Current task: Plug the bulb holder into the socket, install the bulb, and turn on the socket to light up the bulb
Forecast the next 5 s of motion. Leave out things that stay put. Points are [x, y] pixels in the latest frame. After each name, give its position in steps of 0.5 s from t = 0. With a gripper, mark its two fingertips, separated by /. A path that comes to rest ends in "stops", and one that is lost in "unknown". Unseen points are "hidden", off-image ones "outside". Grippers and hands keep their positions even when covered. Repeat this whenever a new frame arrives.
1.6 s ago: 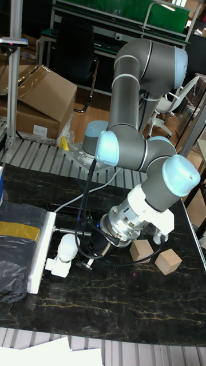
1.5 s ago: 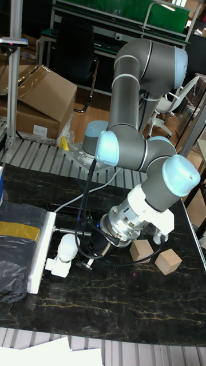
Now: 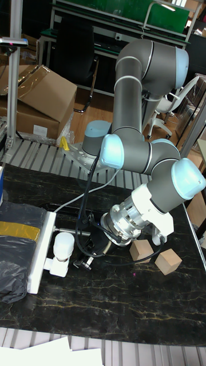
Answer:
black two-finger gripper: [69, 265]/[69, 262] [69, 264]/[69, 261] [69, 262]/[69, 259] [69, 261]/[69, 258] [74, 260]/[74, 257] [85, 248]/[85, 245] [96, 243]/[96, 240] [102, 243]/[103, 236] [105, 242]/[107, 228] [105, 243]/[108, 224] [100, 247]/[103, 225]

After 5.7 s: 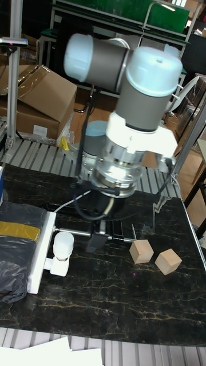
black two-finger gripper: [90, 251]/[94, 228] [82, 249]/[85, 228] [73, 247]/[76, 227] [64, 245]/[67, 226] [64, 246]/[66, 228] [64, 248]/[66, 230] [64, 248]/[66, 231] [65, 248]/[67, 231] [65, 249]/[66, 233] [66, 247]/[67, 234] [67, 244]/[68, 235]

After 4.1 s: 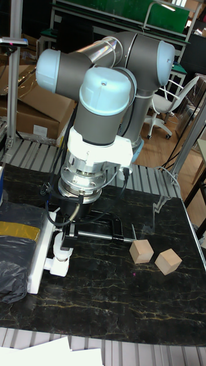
white light bulb: [63, 246] [65, 247] [67, 247] [67, 247] [66, 248] [66, 248] [66, 248] [68, 248] [68, 248] stops
black two-finger gripper: [65, 250]/[66, 233] [66, 246]/[67, 234] [67, 243]/[69, 235] [68, 244]/[69, 235] [68, 247]/[68, 235] [68, 250]/[67, 235] [67, 252]/[67, 236] [71, 250]/[69, 237] [73, 252]/[72, 237] [72, 256]/[73, 236] [70, 256]/[71, 237]

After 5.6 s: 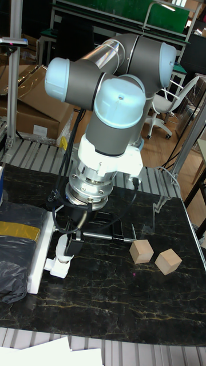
black two-finger gripper: [68, 255]/[68, 237] [68, 256]/[68, 239] [68, 256]/[68, 240] [67, 256]/[67, 241] [66, 257]/[68, 241] [66, 257]/[69, 241] [64, 256]/[70, 242] [63, 256]/[71, 242] [62, 255]/[72, 243] [61, 255]/[74, 243] [61, 254]/[75, 244]

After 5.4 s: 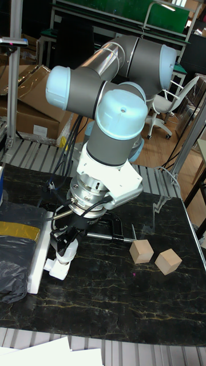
black two-finger gripper: [60, 254]/[76, 245] [60, 253]/[77, 246] [60, 252]/[78, 248] [60, 252]/[79, 249] [58, 253]/[80, 250] [55, 254]/[80, 251] [58, 254]/[83, 247] [63, 254]/[85, 244] [70, 258]/[85, 243] [77, 261]/[86, 242] [78, 261]/[83, 241]

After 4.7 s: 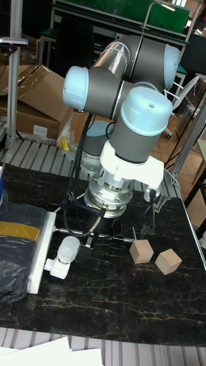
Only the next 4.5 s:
black two-finger gripper: [80, 262]/[86, 241] [76, 261]/[82, 241] [73, 260]/[78, 240] [72, 260]/[76, 240] [71, 260]/[74, 239] [69, 259]/[72, 238] [68, 259]/[71, 239] [68, 259]/[71, 239] [68, 259]/[71, 240] [67, 257]/[71, 241]

